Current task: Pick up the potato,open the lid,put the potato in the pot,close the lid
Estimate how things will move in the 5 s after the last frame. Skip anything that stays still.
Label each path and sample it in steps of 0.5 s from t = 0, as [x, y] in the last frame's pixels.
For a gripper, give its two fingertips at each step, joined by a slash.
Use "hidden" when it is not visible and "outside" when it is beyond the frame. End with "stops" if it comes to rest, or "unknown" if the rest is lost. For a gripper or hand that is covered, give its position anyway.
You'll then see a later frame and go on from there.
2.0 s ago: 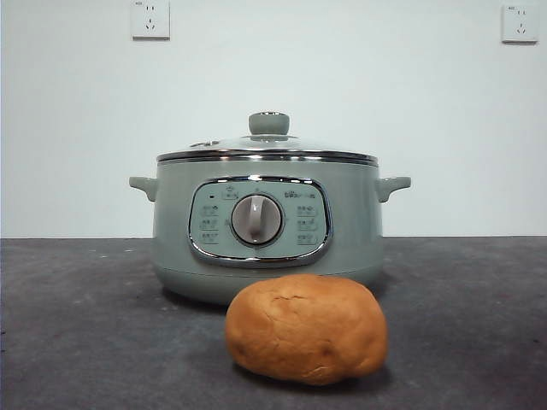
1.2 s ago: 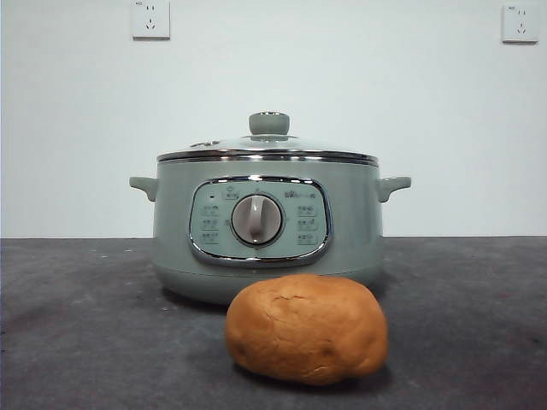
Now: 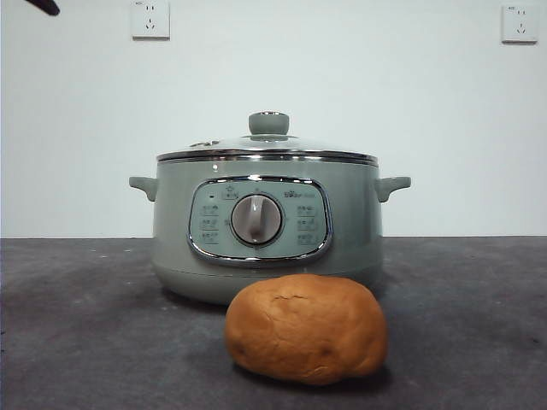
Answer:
brown potato: [306, 329] [306, 329] [304, 330] [299, 333] [453, 116] [517, 7] [526, 10] [448, 8] [310, 84] hidden hidden
glass pot lid with green knob: [268, 143] [268, 143] [268, 143] [268, 143] [268, 143] [268, 143] [268, 143] [242, 99] [121, 81] [68, 83] [107, 90]
left gripper: [56, 13]/[108, 0] [47, 39]/[98, 0] [45, 40]/[96, 0] [49, 37]/[101, 0] [121, 85]/[174, 15] [240, 103]/[297, 76] [249, 127]/[292, 122] [226, 82]/[266, 79] [112, 61]/[151, 62] [60, 64]/[98, 66] [95, 69]/[135, 71]
right gripper: outside [440, 138]/[524, 201] [299, 260]/[389, 271] [261, 354]/[343, 325] [421, 135]/[489, 128] outside outside outside [260, 104]/[323, 98] [239, 194]/[297, 192] [252, 88]/[327, 105]

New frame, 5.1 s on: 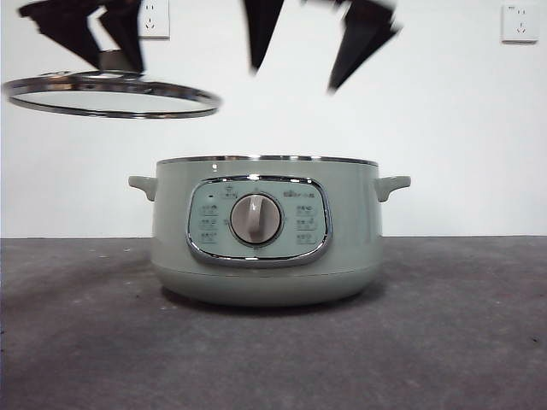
glass pot lid with green knob: [113, 91] [195, 107] [244, 134] [266, 141] stops
left gripper: [101, 69]/[141, 72] [181, 87]/[221, 87] [229, 118]/[268, 115] [250, 129]/[290, 127] [252, 133]/[291, 132] [249, 135]/[292, 129] [225, 64]/[281, 44] outside outside outside outside

